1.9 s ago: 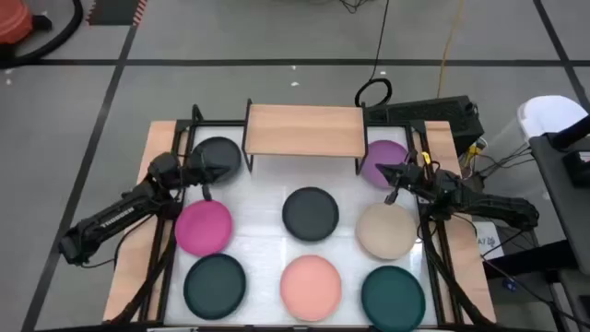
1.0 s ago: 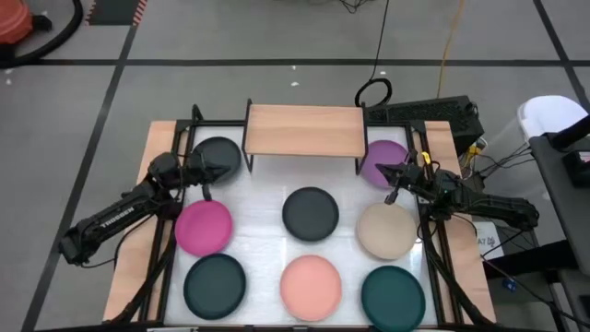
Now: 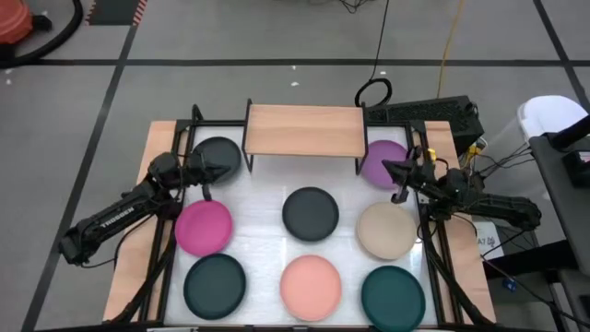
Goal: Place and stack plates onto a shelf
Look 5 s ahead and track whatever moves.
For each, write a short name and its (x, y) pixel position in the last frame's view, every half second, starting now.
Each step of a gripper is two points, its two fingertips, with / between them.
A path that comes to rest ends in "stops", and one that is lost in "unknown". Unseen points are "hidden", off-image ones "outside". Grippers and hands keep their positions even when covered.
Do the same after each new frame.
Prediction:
peach plate: (311, 288) (311, 288) (311, 288) (311, 287) (313, 284) (308, 264) (294, 135) (280, 123) (280, 127) stops
robot's right gripper: (379, 164)/(379, 164) (346, 191)/(346, 191) (332, 237)/(329, 230) (318, 260)/(314, 252) (317, 260)/(316, 253) (305, 240)/(305, 239) (319, 90)/(319, 90) (289, 103)/(289, 103) (290, 103)/(291, 103) (291, 99)/(293, 96) (332, 134)/(331, 125)

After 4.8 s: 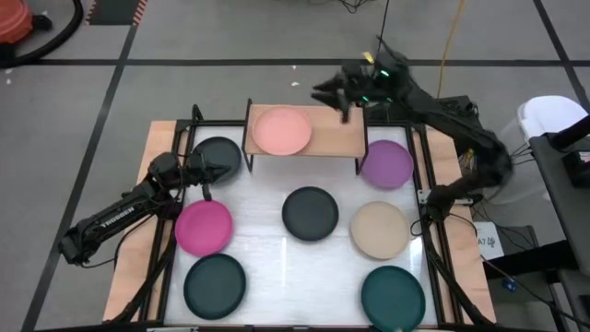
magenta plate: (204, 227) (204, 227) (204, 227) (204, 227) (204, 227) (204, 227) (204, 227) (206, 226) (208, 224) (209, 223) (227, 219)
dark teal plate: (215, 286) (215, 286) (215, 286) (215, 286) (215, 286) (215, 286) (215, 286) (215, 286) (215, 286) (215, 286) (217, 302)
robot's left gripper: (231, 169)/(231, 169) (231, 169)/(231, 169) (226, 158)/(226, 158) (163, 157)/(163, 157) (210, 139)/(210, 139) (214, 189)/(214, 189) (221, 204)/(221, 209) (220, 203)/(221, 210) (226, 199)/(227, 205) (229, 199)/(230, 206) (229, 204)/(229, 204)
robot's right gripper: (312, 98)/(312, 92) (350, 177)/(348, 168) (354, 185)/(353, 177) stops

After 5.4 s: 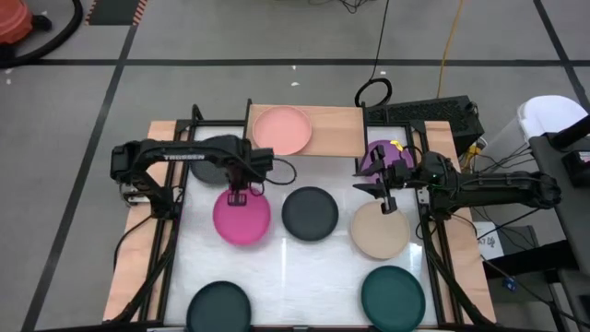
magenta plate: (242, 216) (259, 179) (276, 143) (285, 129) stops
purple plate: (386, 164) (386, 164) (386, 164) (386, 164) (386, 164) (386, 164) (386, 164) (388, 160) (381, 117) (329, 102) (292, 119)
robot's left gripper: (241, 185)/(241, 185) (265, 118)/(265, 118) (256, 102)/(257, 103) (254, 100)/(260, 105) (269, 118)/(272, 124) (279, 167)/(281, 174) (279, 170)/(281, 177) (279, 171)/(280, 178) (279, 170)/(280, 177) (268, 145)/(271, 152) (269, 155)/(273, 162)
robot's right gripper: (354, 184)/(352, 175) (354, 183)/(353, 175) (354, 184)/(352, 175) (354, 185)/(352, 177) (360, 185)/(359, 177) (375, 185)/(377, 179) (369, 181)/(372, 176) (375, 180)/(376, 179) (384, 138)/(384, 138) (324, 132)/(324, 132) (298, 145)/(298, 144)

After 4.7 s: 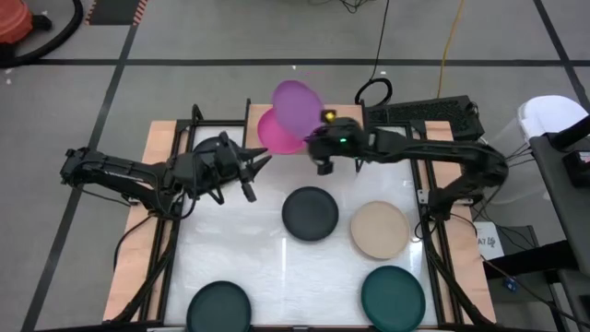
purple plate: (298, 110) (288, 125) stops
dark teal plate: (218, 314) (218, 314) (218, 314) (218, 314) (218, 314) (218, 314) (223, 314) (240, 295) (266, 230) (287, 155) (286, 135)
robot's left gripper: (269, 149)/(272, 156) (269, 155)/(273, 162) (267, 168)/(269, 175) (248, 240)/(248, 246) (244, 277)/(243, 283) (234, 280)/(233, 286) (230, 281)/(230, 284) (239, 269)/(239, 269) (256, 225)/(256, 226) (267, 120)/(267, 121) (268, 103)/(268, 103)
robot's right gripper: (306, 138)/(306, 138) (298, 146)/(298, 143) (319, 153)/(320, 144) (348, 171)/(348, 162) (351, 179)/(350, 171) (348, 180)/(348, 171) (348, 180)/(348, 171) (348, 180)/(348, 171) (353, 188)/(352, 179) (361, 189)/(361, 181) (360, 187)/(361, 179)

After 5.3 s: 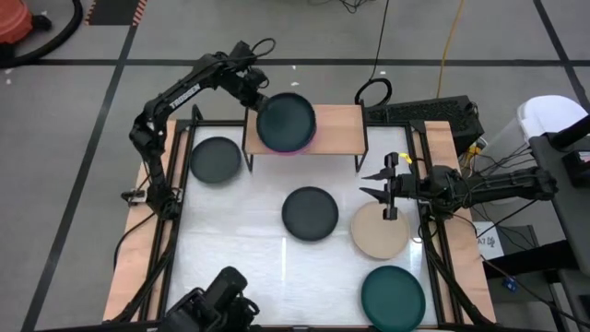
magenta plate: (289, 129) (280, 129) stops
purple plate: (289, 127) (280, 126) stops
robot's left gripper: (265, 110)/(266, 110) (255, 111)/(256, 111) (252, 110)/(255, 112) (252, 112)/(255, 114) (250, 109)/(252, 112) (252, 106)/(254, 109) (261, 99)/(264, 103) (247, 94)/(250, 99) (238, 127)/(241, 132) (247, 135)/(256, 152) (247, 133)/(258, 152)

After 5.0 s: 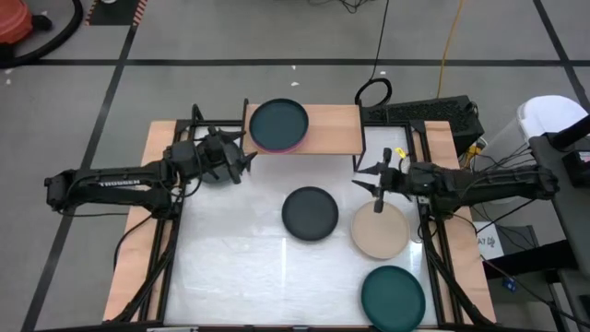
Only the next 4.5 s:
beige plate: (380, 230) (380, 230) (380, 230) (375, 230) (365, 231) (361, 213) (335, 151) (334, 134) (336, 124) (334, 122)
robot's right gripper: (352, 180)/(354, 173) (361, 202)/(361, 195) (365, 210)/(363, 203) (362, 209)/(361, 201) (362, 203)/(362, 202) (359, 193)/(359, 193) (358, 118)/(358, 118) (350, 108)/(350, 108) stops

